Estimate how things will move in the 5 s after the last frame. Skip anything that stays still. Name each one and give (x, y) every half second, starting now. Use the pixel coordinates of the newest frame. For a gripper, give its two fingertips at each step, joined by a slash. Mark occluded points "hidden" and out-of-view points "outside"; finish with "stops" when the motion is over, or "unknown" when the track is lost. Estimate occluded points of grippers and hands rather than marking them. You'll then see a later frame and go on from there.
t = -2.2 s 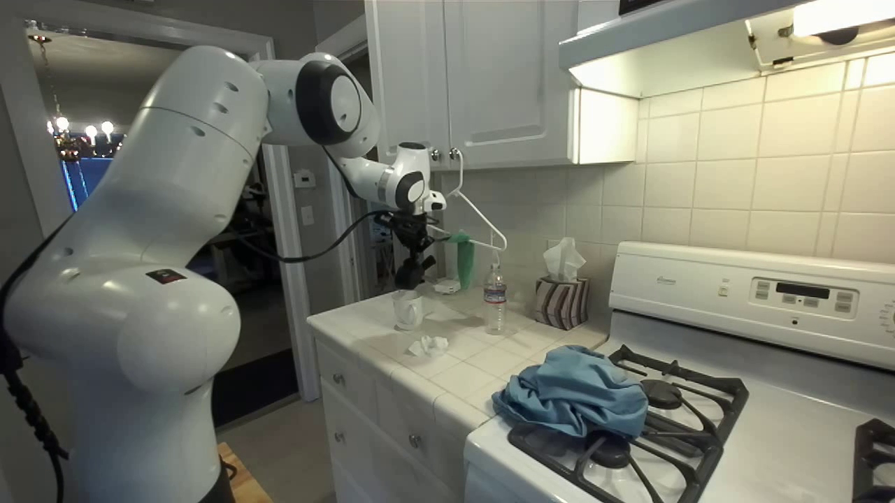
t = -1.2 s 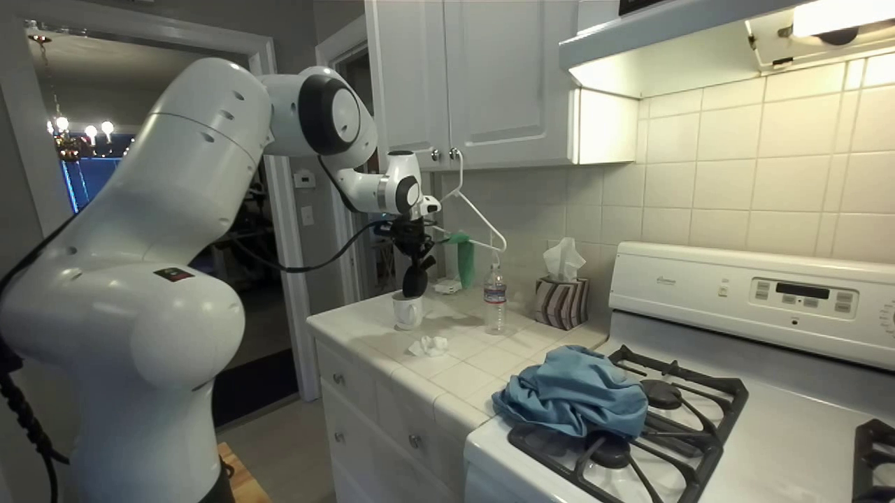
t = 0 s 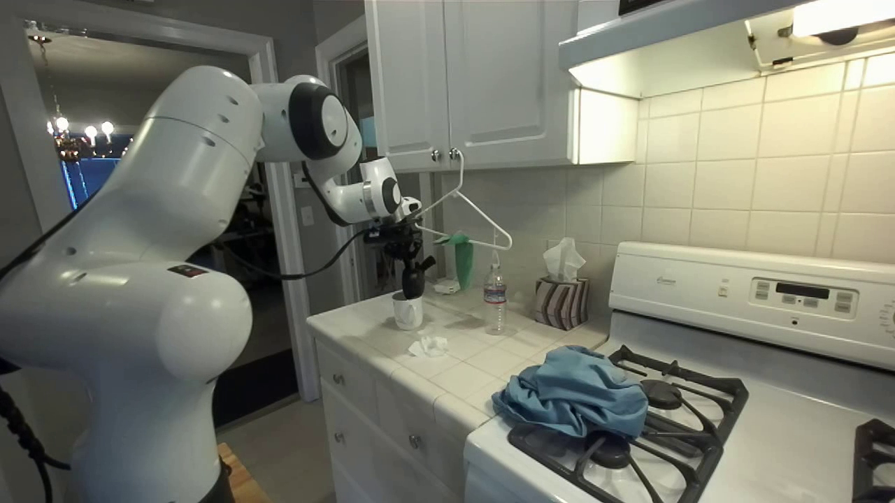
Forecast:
black measuring cup: (413, 282) (411, 282) (408, 282) (411, 275) (409, 260) (403, 249) (405, 246) (406, 243) (407, 242) hidden hidden
white clothes hanger: (460, 217) (464, 215) (461, 217) (465, 215) (460, 216) (458, 232) (467, 279) (477, 327) (482, 355) stops
green cloth: (461, 261) (465, 261) (460, 261) (463, 261) (454, 258) (451, 264) (476, 292) (502, 320) (517, 337) stops
clear plastic water bottle: (495, 299) (495, 299) (495, 299) (495, 299) (495, 299) (500, 301) (515, 307) (530, 313) stops
gripper: (411, 267)/(409, 268) (410, 267)/(408, 267) (407, 268)/(405, 268) (410, 262)/(408, 262) (413, 246)/(412, 246) (404, 232)/(403, 231) (397, 245)/(396, 244) (402, 240)/(402, 239) (452, 227)/(451, 226) (501, 253)/(501, 251) (470, 317)/(470, 315)

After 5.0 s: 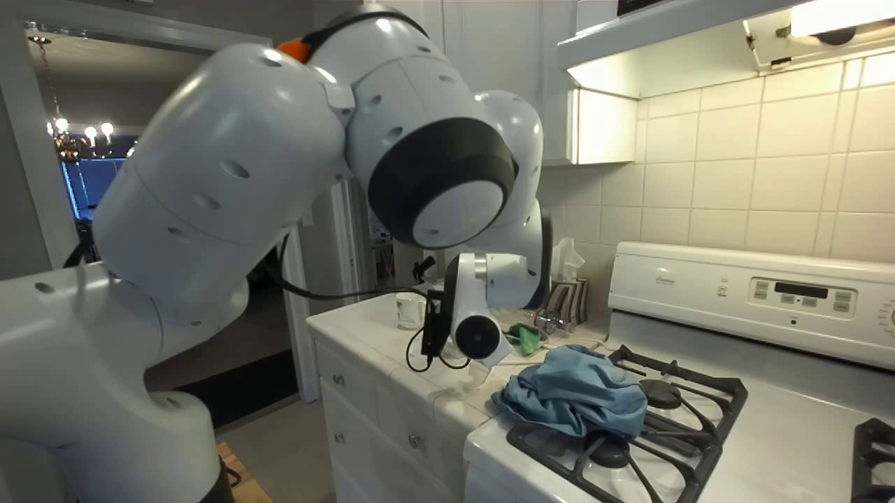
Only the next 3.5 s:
gripper: (470, 317)/(470, 315) (463, 317)/(463, 315) (474, 315)/(474, 313) (491, 317)/(491, 315) (497, 322)/(497, 320) (498, 323)/(497, 315) (503, 325)/(500, 300) (471, 323)/(474, 293)

